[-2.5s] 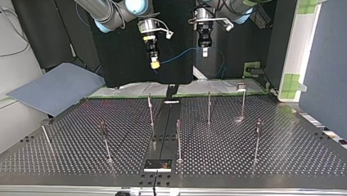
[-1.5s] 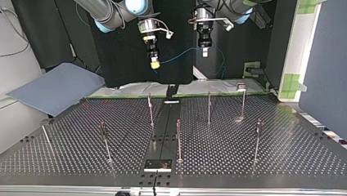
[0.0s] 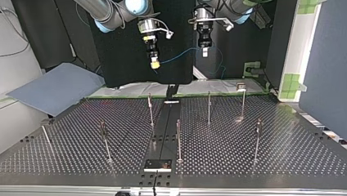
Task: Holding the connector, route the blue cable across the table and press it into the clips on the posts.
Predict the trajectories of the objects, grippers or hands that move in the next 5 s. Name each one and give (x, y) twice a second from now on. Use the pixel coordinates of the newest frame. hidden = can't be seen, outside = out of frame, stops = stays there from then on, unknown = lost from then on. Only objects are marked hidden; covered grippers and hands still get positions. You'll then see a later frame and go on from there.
blue cable: (198, 49) (198, 49) (199, 49) (201, 47) (201, 47) (202, 46) (203, 48) (206, 53) (209, 58) (217, 66) (226, 75)
robot's left gripper: (205, 56) (205, 56) (205, 56) (204, 56) (204, 55) (207, 54) (209, 53) (216, 61) (222, 65) (231, 72) (244, 83)
robot's right gripper: (156, 65) (156, 65) (156, 65) (161, 56) (161, 54) (161, 54) (160, 62) (166, 75) (175, 86) (178, 82) (189, 83)

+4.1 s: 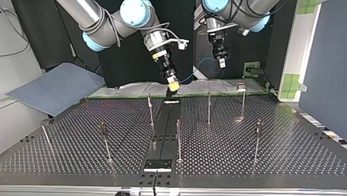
blue cable: (210, 59) (219, 68) (227, 77) (233, 86) (239, 93) (245, 100) (250, 107) (254, 113) (253, 116) (254, 118) (253, 120)
robot's left gripper: (222, 66) (233, 73) (247, 85) (255, 92) (263, 105) (272, 112) (276, 117) (283, 124) (283, 130) (287, 135) (286, 144)
robot's right gripper: (176, 86) (180, 83) (190, 84) (197, 90) (199, 98) (203, 99) (213, 106) (220, 112) (217, 114) (216, 117) (217, 124)

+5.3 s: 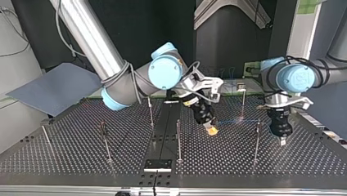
blue cable: (253, 121) (250, 126) (252, 125) (247, 120) (246, 121) (245, 121) (245, 121) (245, 122) (245, 124) (245, 123) (244, 116)
robot's left gripper: (283, 144) (286, 145) (296, 141) (296, 132) (277, 117) (268, 112) (253, 115) (244, 126) (237, 133) (241, 133) (241, 122)
robot's right gripper: (213, 126) (204, 130) (204, 130) (203, 130) (201, 132) (199, 132) (199, 133) (201, 134) (201, 133) (200, 132) (203, 125)

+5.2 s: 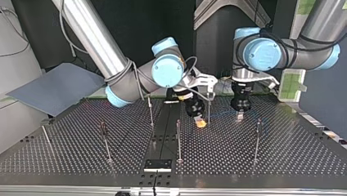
blue cable: (244, 113) (243, 104) (242, 100) (240, 99) (239, 99) (238, 100) (237, 101) (236, 102) (235, 104) (234, 103) (232, 98)
robot's left gripper: (240, 118) (234, 105) (230, 90) (221, 81) (219, 90) (219, 95) (221, 98) (223, 105) (226, 115) (226, 110) (224, 97)
robot's right gripper: (202, 119) (200, 106) (197, 93) (193, 84) (191, 85) (190, 88) (186, 91) (184, 95) (182, 100) (176, 101) (169, 102)

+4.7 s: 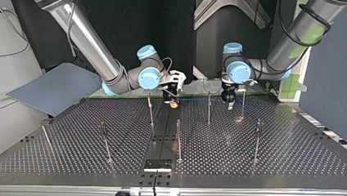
blue cable: (233, 101) (231, 96) (230, 94) (229, 93) (229, 93) (229, 93) (229, 93) (228, 93) (228, 94) (225, 94) (223, 95)
robot's left gripper: (228, 105) (222, 93) (212, 87) (195, 90) (191, 92) (189, 100) (189, 104) (190, 104) (193, 103) (192, 106) (191, 111)
robot's right gripper: (175, 101) (168, 103) (170, 103) (168, 103) (168, 104) (168, 104) (169, 104) (170, 103) (167, 108) (160, 113) (156, 109)

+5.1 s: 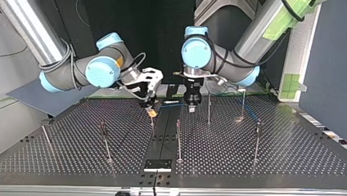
blue cable: (222, 95) (219, 95) (216, 97) (216, 98) (216, 99) (216, 100) (214, 104) (212, 107) (210, 108) (208, 107) (207, 106)
robot's left gripper: (192, 111) (193, 116) (194, 125) (194, 127) (195, 130) (196, 133) (197, 141) (201, 146) (203, 143) (200, 126) (191, 115)
robot's right gripper: (155, 109) (147, 111) (139, 112) (144, 113) (145, 122) (148, 123) (149, 128) (140, 136) (136, 137) (133, 138) (130, 139)

